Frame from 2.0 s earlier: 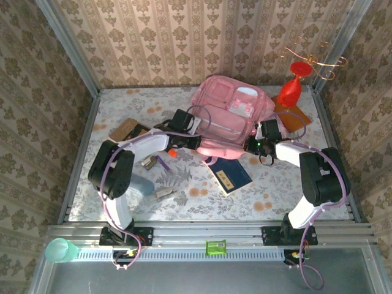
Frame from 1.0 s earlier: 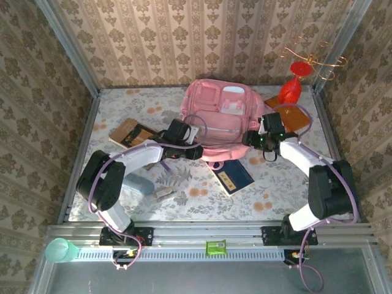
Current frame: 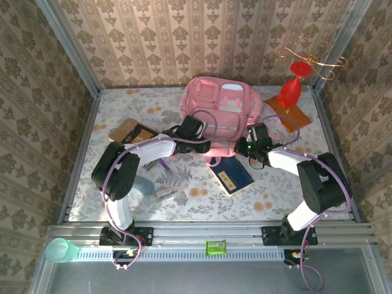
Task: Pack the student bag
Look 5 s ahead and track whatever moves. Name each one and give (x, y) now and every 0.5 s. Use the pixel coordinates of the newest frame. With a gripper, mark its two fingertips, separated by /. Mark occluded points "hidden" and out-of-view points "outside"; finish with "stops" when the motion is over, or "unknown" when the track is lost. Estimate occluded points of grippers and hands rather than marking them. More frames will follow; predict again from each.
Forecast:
robot's left gripper: (201, 144)/(208, 145) (192, 141)/(202, 142) (193, 137)/(197, 138) (196, 137)/(200, 137) (202, 138)/(207, 137) (201, 140)/(206, 139) (200, 140)/(203, 140) (197, 140)/(200, 140) (197, 139)/(199, 139) (197, 138)/(197, 138) (189, 140)/(189, 140)

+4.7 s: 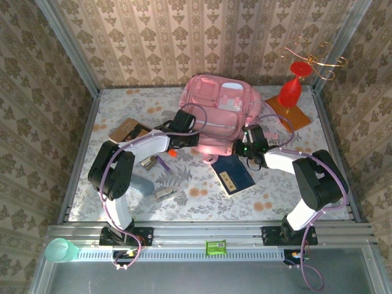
robot's left gripper: (195, 139)/(195, 139) (187, 142)/(187, 142) (201, 148)/(201, 148) (207, 151)/(207, 151) (203, 150)/(203, 150) (200, 143)/(200, 143) (197, 140)/(197, 140) (201, 145)/(201, 145) (203, 149)/(203, 149) (198, 144)/(198, 145) (204, 145)/(204, 145)
robot's right gripper: (235, 147)/(235, 147) (238, 145)/(238, 145) (244, 134)/(249, 136) (231, 148)/(247, 154) (241, 147)/(241, 147) (247, 142)/(247, 142) (247, 141)/(247, 141) (239, 144)/(248, 149) (242, 152)/(243, 153) (244, 145)/(245, 146) (237, 149)/(238, 149)

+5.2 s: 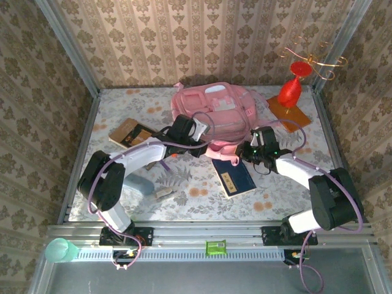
robot's left gripper: (207, 147)/(207, 147) (196, 144)/(196, 144) (205, 145)/(205, 145) (175, 139)/(175, 139) (193, 149)/(200, 152) (198, 154)/(206, 159) (205, 149)/(209, 151) (206, 152)/(207, 153) (208, 155)/(209, 156) (198, 146)/(199, 147) (199, 146)/(200, 146)
robot's right gripper: (236, 151)/(237, 152) (243, 147)/(243, 147) (238, 148)/(239, 149) (247, 150)/(248, 151) (246, 151)/(247, 152) (244, 149)/(245, 149) (244, 149)/(245, 150) (245, 149)/(246, 149) (240, 152)/(241, 153) (244, 147)/(245, 147) (242, 147)/(243, 147)

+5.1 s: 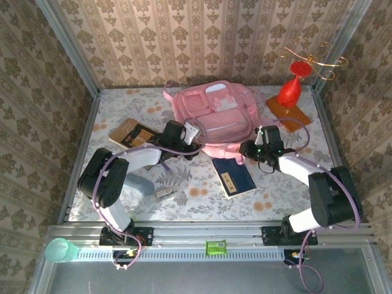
pink backpack: (216, 116) (215, 119) (215, 119) (215, 119) (216, 118) (218, 121) (221, 123) (222, 126) (215, 122) (219, 124) (219, 124)
robot's left gripper: (200, 147)/(200, 148) (202, 150)/(202, 150) (200, 152)/(200, 152) (199, 153)/(199, 153) (197, 151)/(198, 151) (199, 150)/(199, 150) (199, 147)/(199, 147) (202, 148)/(202, 149) (207, 145)/(207, 145) (214, 155)/(214, 155) (213, 155)/(214, 155)
robot's right gripper: (241, 149)/(244, 150) (241, 149)/(252, 149) (208, 139)/(221, 134) (201, 142)/(212, 135) (205, 135)/(205, 135) (210, 122)/(211, 122) (215, 117)/(215, 117) (207, 115)/(208, 115) (195, 118)/(196, 118) (218, 127)/(229, 123) (247, 157)/(265, 161)

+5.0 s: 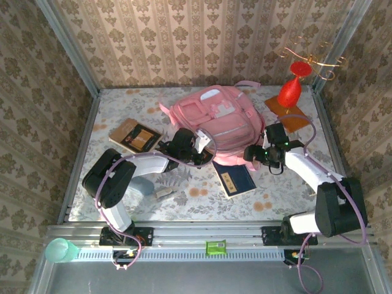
pink backpack: (219, 124) (219, 124) (218, 122) (218, 119) (218, 116) (217, 114) (217, 119) (217, 121) (217, 121) (216, 121) (212, 117)
robot's left gripper: (213, 155)/(214, 155) (214, 156)/(214, 156) (208, 155)/(208, 155) (195, 147)/(195, 148) (188, 137)/(189, 137) (184, 133)/(184, 133) (157, 130)/(164, 128) (209, 132)/(219, 142) (215, 142)/(223, 156) (220, 149)/(220, 149) (208, 124)/(208, 124)
robot's right gripper: (247, 157)/(264, 161) (246, 154)/(247, 154) (251, 151)/(252, 152) (252, 149)/(253, 149) (250, 146)/(251, 146) (247, 144)/(248, 144) (248, 148)/(249, 148) (242, 150)/(243, 150) (242, 150)/(243, 151) (243, 151)/(244, 151) (240, 153)/(246, 154)

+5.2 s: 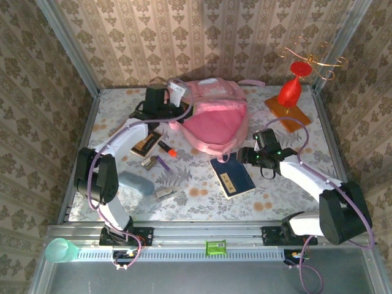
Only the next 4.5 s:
dark blue book: (232, 175) (232, 175) (232, 175) (229, 176) (227, 178) (234, 159) (249, 142) (253, 143) (239, 141) (223, 139)
robot's left gripper: (195, 107)/(195, 107) (183, 104)/(188, 105) (199, 167)/(212, 169) (213, 175)/(221, 175) (217, 176)/(217, 176) (211, 156)/(211, 156) (207, 123)/(217, 131) (214, 134)/(217, 137) (215, 130)/(215, 130) (211, 103)/(211, 103)
robot's right gripper: (241, 157)/(254, 159) (234, 170)/(252, 170) (234, 174)/(248, 175) (234, 174)/(242, 176) (233, 179)/(248, 181) (224, 166)/(227, 167) (250, 143)/(251, 143) (252, 148)/(253, 149) (249, 150)/(250, 151) (223, 149)/(224, 150)

